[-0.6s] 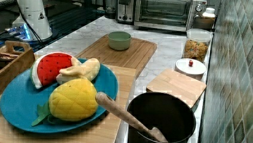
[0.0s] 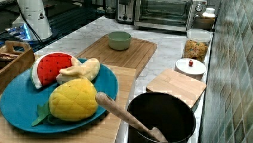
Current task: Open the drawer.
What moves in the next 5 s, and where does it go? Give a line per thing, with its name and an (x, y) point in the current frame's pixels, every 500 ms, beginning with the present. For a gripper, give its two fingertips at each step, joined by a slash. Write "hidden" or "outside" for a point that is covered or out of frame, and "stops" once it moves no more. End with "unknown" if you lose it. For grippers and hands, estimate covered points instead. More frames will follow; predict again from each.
wooden drawer: hidden hidden hidden hidden hidden hidden hidden hidden hidden (71, 84) (77, 73)
robot gripper: outside outside outside (82, 53)/(97, 44) (85, 56)/(99, 47) (89, 58)/(101, 50) (91, 61)/(103, 55) (90, 65)/(103, 61) (89, 68)/(100, 64) (89, 71)/(97, 67) (95, 62)/(103, 59)

